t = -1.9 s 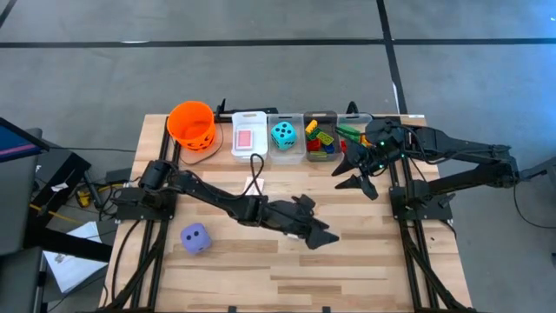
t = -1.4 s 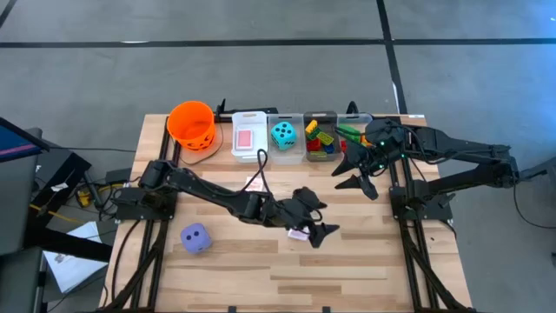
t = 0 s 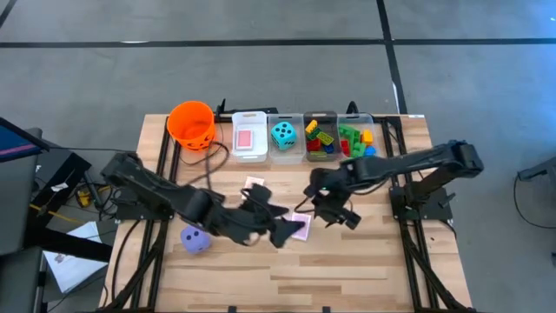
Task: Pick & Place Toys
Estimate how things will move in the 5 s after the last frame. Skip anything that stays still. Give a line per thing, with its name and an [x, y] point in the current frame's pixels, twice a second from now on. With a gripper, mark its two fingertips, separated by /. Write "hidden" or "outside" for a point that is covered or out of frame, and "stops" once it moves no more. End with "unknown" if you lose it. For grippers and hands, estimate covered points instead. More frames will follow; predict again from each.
pink card deck: [300, 226] [300, 226] [300, 226] [300, 226] [299, 226] [295, 225] [291, 224] [290, 202] [289, 176] [289, 147] [267, 140]
robot's left gripper: [291, 212]/[306, 225] [272, 198]/[284, 212] [270, 199]/[283, 213] [270, 199]/[283, 213] [270, 199]/[283, 213] [270, 199]/[283, 213] [270, 198]/[283, 213] [270, 198]/[283, 213] [272, 198]/[284, 211] [276, 182]/[290, 194] [275, 156]/[289, 172]
robot's right gripper: [325, 226]/[315, 217] [317, 233]/[298, 220] [308, 232]/[289, 219] [305, 231]/[285, 220] [310, 230]/[289, 221] [308, 231]/[289, 222] [296, 225]/[281, 214] [295, 220]/[292, 217] [295, 207]/[293, 204] [296, 151]/[297, 147] [273, 142]/[274, 139]

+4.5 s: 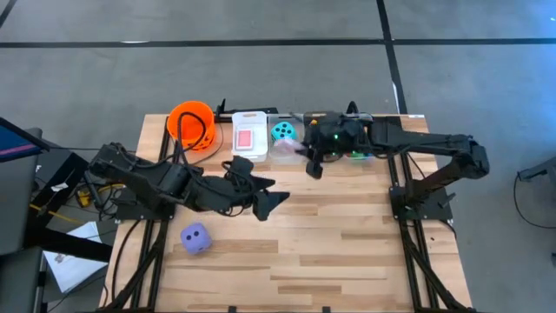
pink card deck: [289, 147] [267, 140] [246, 123] [242, 126] [243, 134] [245, 142] [246, 147] stops
robot's left gripper: [276, 182]/[290, 194] [275, 156]/[289, 172] [258, 133]/[273, 145] [239, 135]/[255, 150] [232, 135]/[247, 152] [231, 142]/[241, 164] [238, 171]/[253, 186] [233, 220]/[239, 228] [173, 234]/[174, 235] [176, 253]/[176, 253] [183, 247]/[183, 247]
robot's right gripper: [296, 151]/[297, 147] [273, 142]/[274, 139] [248, 125]/[250, 123] [243, 124]/[248, 123] [238, 124]/[245, 122] [256, 135]/[262, 125] [284, 141]/[287, 129] [275, 181]/[272, 169] [257, 177]/[257, 168] [256, 171]/[257, 164] [259, 178]/[259, 171]

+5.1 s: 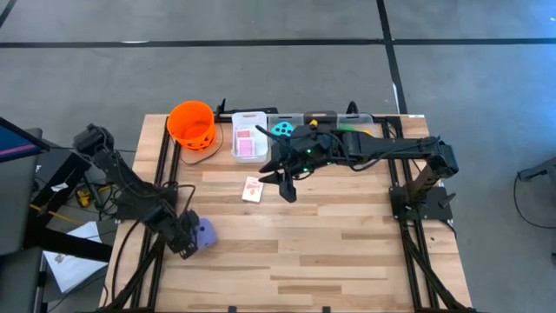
purple foam die: [202, 234] [223, 223] [244, 215] [257, 218] stops
robot's left gripper: [188, 244]/[188, 244] [212, 229]/[212, 229] [231, 212]/[231, 212] [246, 220]/[246, 220] [251, 217]/[251, 217] [255, 200]/[255, 201] [254, 181]/[253, 182] [255, 184]/[255, 185] [254, 188]/[255, 190] [254, 198]/[255, 200] [251, 203]/[251, 206]
robot's right gripper: [259, 179]/[260, 171] [261, 188]/[260, 180] [266, 192]/[265, 185] [273, 202]/[273, 195] [282, 199]/[283, 195] [322, 198]/[323, 194] [325, 210]/[324, 199] [311, 215]/[312, 194] [290, 225]/[291, 203] [273, 231]/[273, 209] [271, 222]/[273, 200]

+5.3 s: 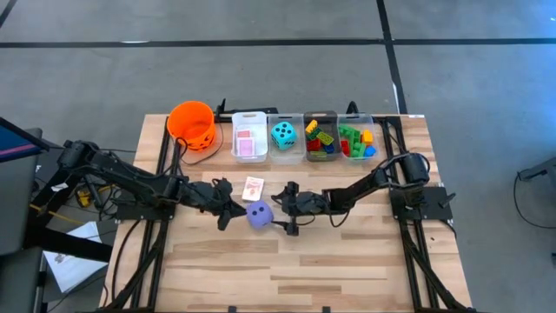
purple foam die: [259, 214] [259, 215] [260, 213] [261, 210] [261, 209] [260, 209] [257, 211] [252, 218] [254, 222] [259, 225] [263, 230]
robot's left gripper: [246, 211]/[247, 213] [243, 224]/[244, 224] [247, 213]/[247, 213] [249, 208]/[249, 208] [249, 207]/[249, 207] [249, 202]/[249, 202] [249, 199]/[249, 199] [248, 201]/[248, 201] [237, 216]/[237, 216] [246, 222]/[246, 222] [248, 226]/[248, 226]
robot's right gripper: [271, 221]/[273, 199] [272, 221]/[273, 199] [273, 226]/[271, 203] [273, 222]/[272, 200] [276, 218]/[276, 196] [270, 217]/[269, 195] [266, 222]/[265, 200] [261, 232]/[263, 211] [262, 232]/[264, 210] [267, 236]/[272, 215] [268, 233]/[274, 212]

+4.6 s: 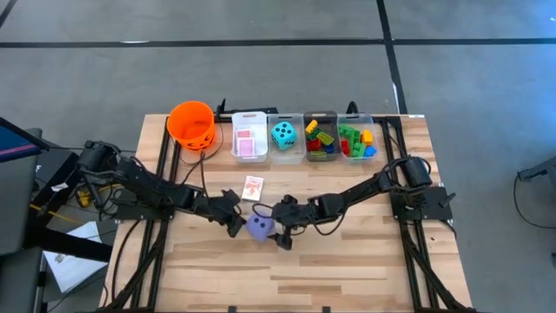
purple foam die: [261, 226] [263, 230] [273, 228] [275, 222] stops
robot's left gripper: [246, 223]/[246, 223] [249, 227]/[249, 227] [252, 224]/[252, 224] [256, 221]/[256, 221] [258, 220]/[258, 220] [258, 221]/[258, 221] [259, 217]/[259, 217] [260, 215]/[260, 215] [261, 210]/[261, 210] [259, 211]/[259, 211] [264, 215]/[264, 215]
robot's right gripper: [268, 237]/[272, 216] [268, 231]/[275, 210] [270, 230]/[278, 210] [272, 236]/[279, 215] [268, 243]/[271, 221] [288, 230]/[292, 207] [299, 215]/[305, 192] [291, 233]/[296, 210] [283, 236]/[289, 215] [282, 232]/[288, 212] [281, 231]/[286, 211]

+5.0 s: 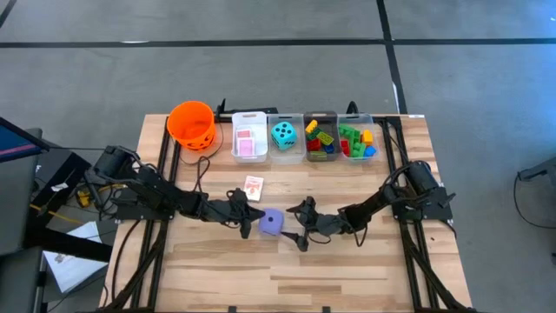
robot's right gripper: [281, 231]/[286, 211] [278, 235]/[282, 213] [272, 235]/[276, 213] [270, 236]/[276, 214] [274, 236]/[280, 216] [272, 235]/[279, 215] [280, 233]/[287, 212] [281, 223]/[289, 203] [292, 230]/[296, 209] [291, 242]/[292, 220] [279, 236]/[281, 214]

